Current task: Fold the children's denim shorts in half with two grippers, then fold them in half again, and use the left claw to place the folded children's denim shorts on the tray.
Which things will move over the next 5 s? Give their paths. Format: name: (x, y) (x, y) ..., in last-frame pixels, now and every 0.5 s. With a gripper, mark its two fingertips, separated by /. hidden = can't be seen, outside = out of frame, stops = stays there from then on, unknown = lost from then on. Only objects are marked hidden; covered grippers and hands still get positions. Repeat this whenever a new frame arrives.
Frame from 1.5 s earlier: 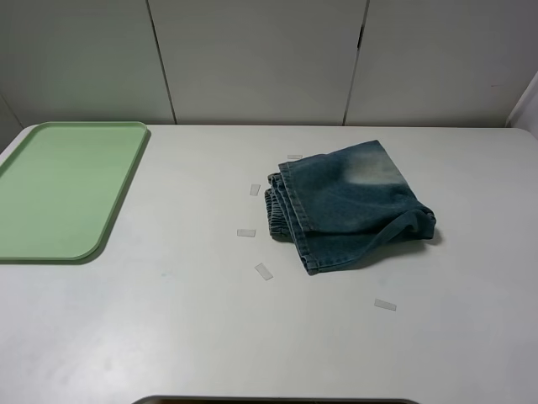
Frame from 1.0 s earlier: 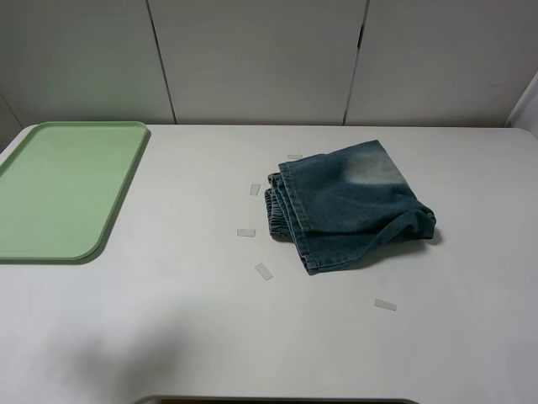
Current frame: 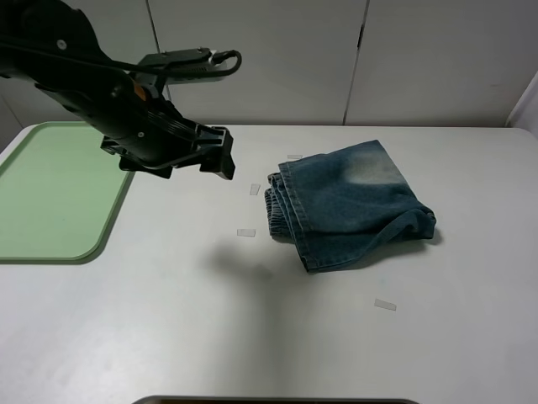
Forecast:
folded blue denim shorts: (346, 205) (346, 205) (346, 205) (347, 205) (347, 205) (348, 205) (349, 208) (350, 210) (339, 213) (266, 201) (207, 192)
black robot gripper: (230, 178)/(168, 178) (256, 187)/(196, 187) (283, 195)/(225, 197) (302, 201)/(246, 204) (309, 203)/(260, 208) (316, 205)/(273, 211) (309, 207)/(278, 212) (301, 208)/(283, 212) (285, 206)/(276, 209) (217, 181)/(208, 184) (161, 164)/(153, 167)

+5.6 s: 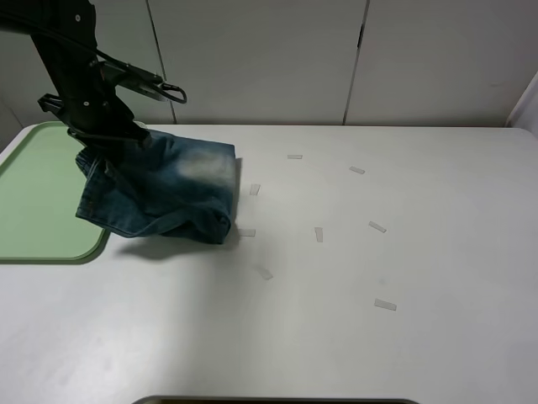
folded blue denim shorts: (160, 187) (117, 178) (83, 170) (69, 166) (55, 163) (52, 162) (50, 173) stops
black robot gripper: (114, 155)/(106, 158) (71, 148)/(63, 151) (32, 141)/(24, 145) (19, 140)/(13, 144) (6, 139)/(3, 143) (4, 140)/(0, 144) (22, 140)/(0, 146) (26, 144)/(0, 149) (17, 132)/(0, 138) (11, 122)/(0, 128) outside

